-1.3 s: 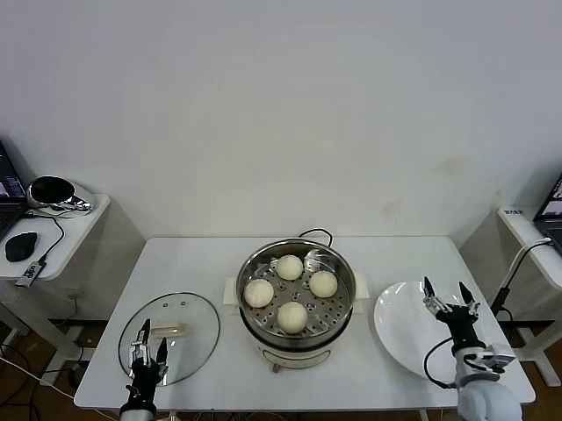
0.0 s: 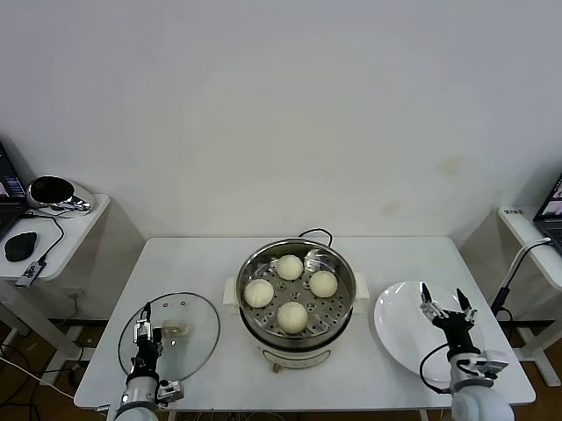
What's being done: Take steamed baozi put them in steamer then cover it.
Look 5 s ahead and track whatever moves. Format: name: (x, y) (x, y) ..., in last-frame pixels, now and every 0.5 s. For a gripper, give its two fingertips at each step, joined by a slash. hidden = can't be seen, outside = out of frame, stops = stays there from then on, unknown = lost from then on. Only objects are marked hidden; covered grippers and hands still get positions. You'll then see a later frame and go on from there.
glass lid with cream handle: (169, 339) (169, 339) (169, 339) (170, 337) (170, 335) (162, 330) (153, 310) (167, 288) (225, 277) (279, 279) (302, 286)
robot's left gripper: (149, 300)/(160, 320) (149, 296)/(160, 315) (147, 297)/(159, 316) (152, 297)/(161, 311) (161, 303)/(164, 307) (154, 304)/(155, 305) (126, 282)/(128, 284) (142, 255)/(144, 257) (208, 239)/(209, 242) (272, 244)/(273, 247) (294, 247)/(295, 249)
robot's right gripper: (456, 288)/(424, 282) (457, 289)/(425, 283) (457, 290)/(425, 284) (458, 291)/(425, 284) (458, 292)/(426, 285) (460, 289)/(428, 282) (464, 288)/(432, 280) (471, 294)/(438, 284) (477, 306)/(443, 295) (476, 309)/(443, 298) (473, 311)/(441, 300)

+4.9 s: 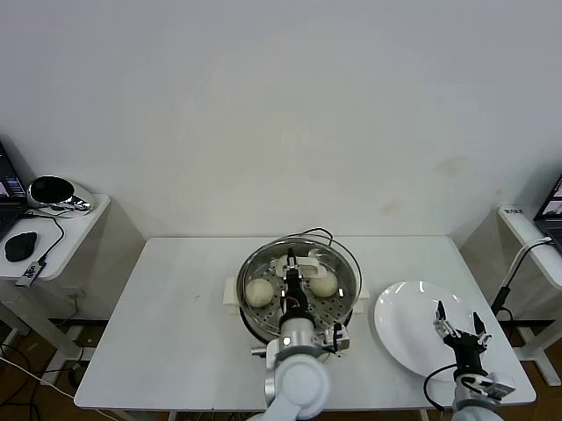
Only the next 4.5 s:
robot's left gripper: (292, 247)/(293, 249) (294, 248)/(295, 250) (288, 250)/(289, 253) (288, 254)/(288, 256) (290, 251)/(292, 263) (288, 247)/(294, 273) (244, 244)/(262, 269) (169, 252)/(209, 269) (165, 308)/(204, 315) (162, 324)/(201, 329)
robot's right gripper: (473, 311)/(441, 299) (472, 312)/(440, 301) (470, 313)/(438, 301) (469, 313)/(437, 302) (469, 313)/(437, 301) (472, 315)/(440, 303) (467, 313)/(433, 304) (452, 309)/(417, 305) (441, 314)/(406, 314) (439, 317)/(404, 319)

